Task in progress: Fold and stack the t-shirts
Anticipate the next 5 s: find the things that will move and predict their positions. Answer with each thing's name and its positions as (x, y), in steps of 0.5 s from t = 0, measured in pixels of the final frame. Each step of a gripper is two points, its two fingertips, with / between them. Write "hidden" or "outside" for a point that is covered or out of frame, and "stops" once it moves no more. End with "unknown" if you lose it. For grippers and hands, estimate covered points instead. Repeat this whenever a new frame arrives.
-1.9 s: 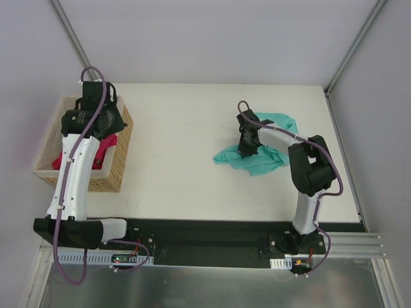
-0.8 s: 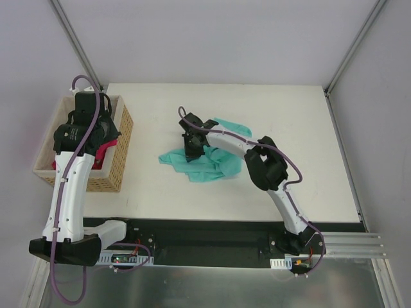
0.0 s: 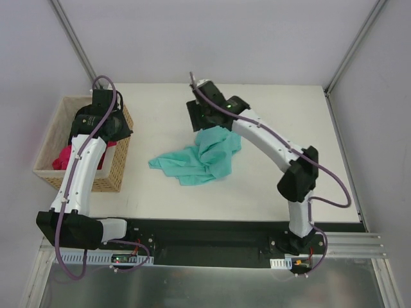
teal t-shirt: (198, 156) (198, 156) (199, 156) (202, 155) (215, 153) (223, 154) (231, 154) (238, 155) stops
robot's left gripper: (125, 135)/(127, 134) (128, 133)/(130, 133) (130, 133)/(131, 132) (131, 134)/(133, 133) (135, 133)/(137, 132) (140, 127)/(142, 127) (147, 124)/(148, 124) (162, 143)/(164, 142) (177, 168)/(179, 168) (192, 178)/(194, 178) (196, 183)/(199, 183)
robot's right gripper: (194, 127)/(206, 124) (224, 139)/(236, 137) (231, 140)/(233, 140) (244, 137)/(244, 137) (264, 130)/(264, 130) (278, 133)/(278, 133) (281, 138)/(300, 141) (276, 127)/(296, 130) (272, 130)/(291, 131) (271, 126)/(291, 128) (271, 127)/(290, 128)

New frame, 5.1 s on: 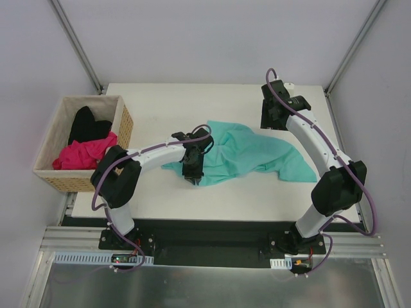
teal t-shirt: (238, 155) (238, 155) (238, 155) (238, 155) (237, 154) (228, 156) (217, 160) (214, 163) (211, 166) (208, 171) (207, 172)
robot's left gripper: (196, 183)/(198, 183) (195, 185)/(198, 185) (194, 186)/(197, 186) (196, 186)/(196, 186) (193, 179)/(194, 179) (180, 157)/(180, 157) (166, 161)/(167, 161) (160, 185)/(161, 185) (156, 201)/(157, 201) (151, 209)/(155, 209) (158, 195)/(164, 194)
robot's right gripper: (271, 127)/(290, 128) (271, 127)/(290, 128) (271, 125)/(290, 127) (272, 125)/(291, 126) (271, 125)/(290, 126) (269, 126)/(287, 128) (267, 125)/(285, 127) (264, 125)/(281, 127) (262, 125)/(279, 127) (258, 122)/(276, 124) (234, 131)/(251, 130)

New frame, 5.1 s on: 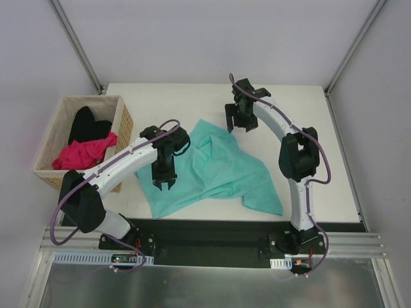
teal t-shirt: (207, 172) (207, 172) (207, 172) (210, 171) (222, 165) (227, 162) (227, 162) (227, 162) (228, 162) (231, 163) (231, 163)
robot's left gripper: (161, 189)/(167, 188) (164, 177)/(170, 177) stops
robot's right gripper: (231, 132)/(246, 131) (222, 132)/(235, 133) (226, 133)/(228, 134) (236, 133)/(236, 133) (258, 124)/(258, 124) (257, 121)/(269, 125) (241, 119)/(255, 121) (232, 132)/(237, 133) (242, 136)/(242, 136) (251, 134)/(253, 135) (243, 109)/(258, 112)

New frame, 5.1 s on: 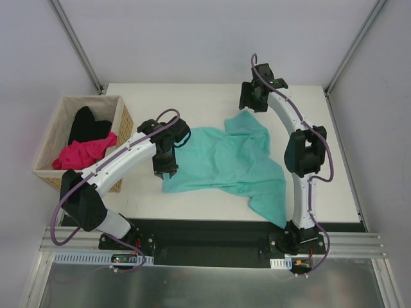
robot's left gripper: (163, 177)/(168, 176) (161, 173)/(167, 172) (162, 173)/(168, 172) (163, 172)/(168, 172) (163, 172)/(168, 171) (166, 167)/(171, 166) (166, 165)/(172, 165) (164, 164)/(170, 163) (161, 162)/(167, 161) (161, 160)/(167, 159) (160, 158)/(165, 157)
robot's right gripper: (242, 109)/(255, 111) (247, 122)/(258, 125) (251, 123)/(261, 128) (270, 126)/(280, 132) (271, 119)/(282, 125) (261, 114)/(271, 118) (262, 132)/(263, 132) (248, 127)/(248, 127) (246, 140)/(246, 140) (245, 140)/(245, 140) (240, 132)/(240, 132)

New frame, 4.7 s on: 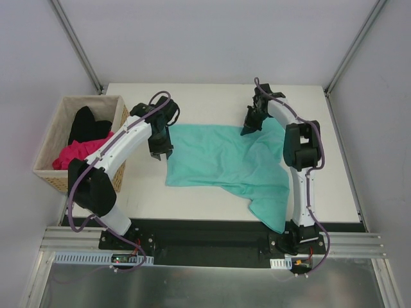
teal t-shirt: (236, 160) (237, 159) (240, 153) stops
robot's left gripper: (160, 158)/(166, 157) (160, 157)/(165, 156) (160, 157)/(166, 156) (161, 163)/(167, 163) (165, 177)/(170, 176) (173, 178)/(178, 177) (174, 177)/(179, 177) (176, 170)/(181, 170) (174, 171)/(179, 170) stops
robot's right gripper: (242, 134)/(242, 134) (243, 129)/(243, 129) (245, 118)/(245, 118) (249, 96)/(254, 100) (237, 127)/(242, 129) (240, 126)/(245, 127) stops

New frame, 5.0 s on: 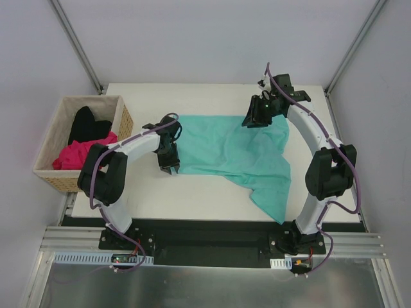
robot's left gripper: (172, 172)/(177, 171) (171, 171)/(174, 171) (174, 169)/(174, 169) (176, 155)/(177, 155) (177, 144)/(177, 143) (180, 138)/(180, 137) (184, 133)/(185, 132) (175, 135)/(180, 134) (169, 147)/(174, 145) (172, 151)/(177, 150) (175, 147)/(180, 146)
robot's right gripper: (243, 125)/(248, 126) (244, 123)/(249, 124) (244, 123)/(249, 124) (239, 130)/(243, 131) (235, 146)/(239, 146) (223, 159)/(227, 158) (225, 161)/(229, 160) (224, 159)/(228, 159) (220, 159)/(224, 158) (221, 160)/(225, 159) (221, 155)/(225, 155)

